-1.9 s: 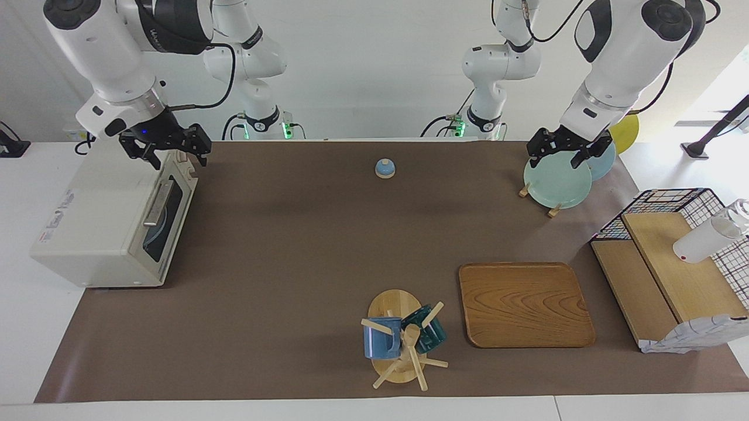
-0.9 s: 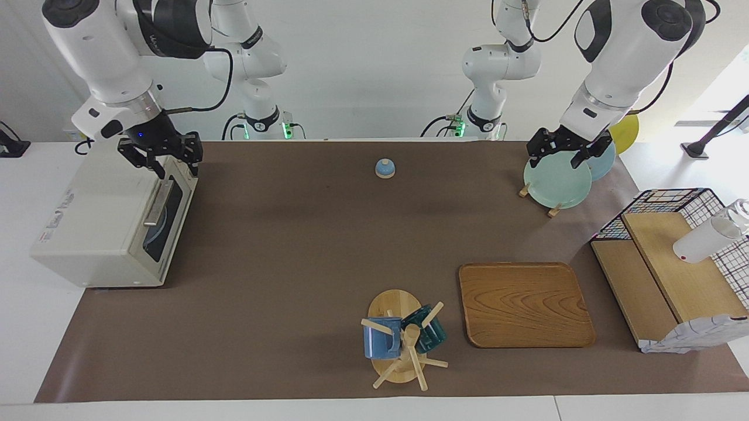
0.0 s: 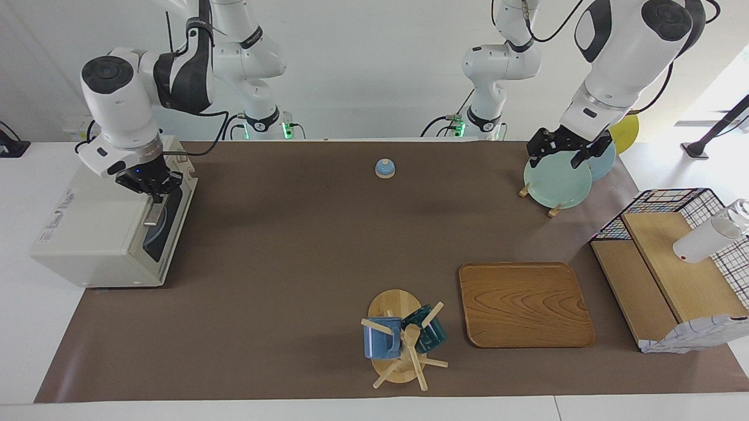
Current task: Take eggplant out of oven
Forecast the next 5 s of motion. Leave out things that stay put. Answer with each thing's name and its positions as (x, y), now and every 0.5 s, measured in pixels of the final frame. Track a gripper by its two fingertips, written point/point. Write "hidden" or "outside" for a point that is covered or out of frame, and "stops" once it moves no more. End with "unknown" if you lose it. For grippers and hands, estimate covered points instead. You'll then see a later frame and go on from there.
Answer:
oven door: (169, 220) (169, 220) (177, 221) (194, 229) (202, 234) stops
light blue plate: (159, 225) (159, 225) (159, 225) (159, 225) (162, 225) (165, 225) (165, 225) (169, 227) (185, 230) (239, 224) (327, 218)
dark purple eggplant: hidden hidden hidden (154, 223) (161, 224) (166, 225) (167, 225) (170, 226) (187, 228) (235, 223) (314, 217)
robot's right gripper: (158, 200)/(158, 200) (158, 203)/(158, 203) (188, 211)/(188, 211) (225, 230)/(225, 230) (235, 239)/(235, 239) (242, 241)/(243, 241) (214, 224)/(225, 224) (193, 225)/(204, 225) (199, 225)/(200, 225) (280, 213)/(280, 213) (374, 224)/(375, 224)

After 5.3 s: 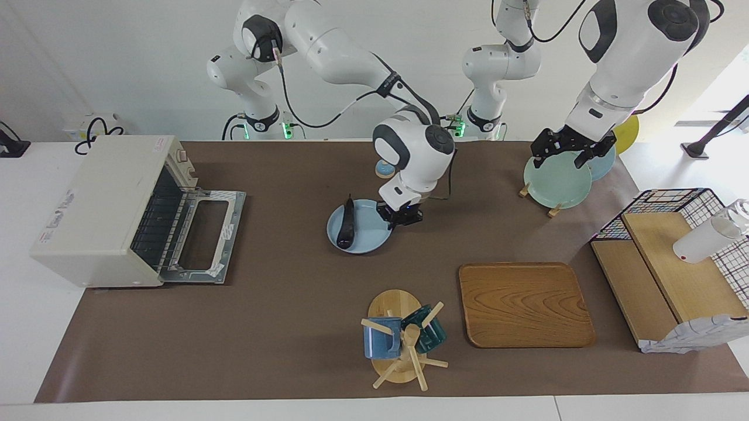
oven door: (204, 236) (204, 236) (204, 236) (204, 236) (203, 236) (195, 231) (172, 221) stops
light blue plate: (359, 227) (375, 232) stops
dark purple eggplant: (346, 225) (363, 227) (364, 227) (364, 227) (364, 227) (364, 227) (364, 227) (365, 227) (367, 228) (376, 228) (434, 237)
robot's left gripper: (539, 165)/(577, 165) (538, 165)/(576, 165) (505, 173)/(544, 176) (422, 184)/(457, 192) (364, 199)/(393, 211) (348, 213)/(375, 225) (349, 217)/(377, 229) (353, 221)/(376, 231) (363, 229)/(374, 233) (364, 228)/(375, 232) (420, 227)/(433, 229)
robot's right gripper: (402, 232)/(402, 232) (399, 231)/(414, 235) (343, 226)/(345, 226) (268, 239)/(268, 239) (238, 243)/(239, 243) (223, 230)/(224, 230) (160, 200)/(160, 200) (178, 172)/(178, 172) (178, 175)/(200, 174) (164, 171)/(206, 170) (161, 171)/(203, 170)

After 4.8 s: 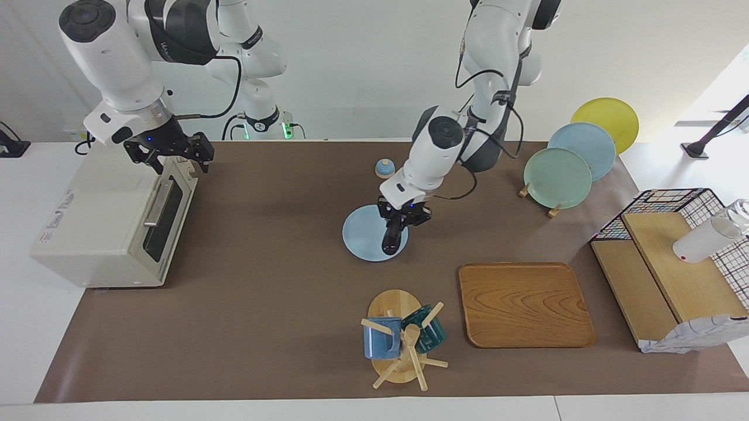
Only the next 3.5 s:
dark purple eggplant: (394, 229) (505, 251) (538, 293) (536, 304) (526, 306) (511, 306) stops
robot's left gripper: (389, 227)/(401, 230) (496, 249)/(508, 248) (530, 290)/(542, 288) (531, 301)/(543, 299) (534, 292)/(567, 288) (561, 218)/(598, 213) (554, 166)/(591, 161) (546, 162)/(583, 157)

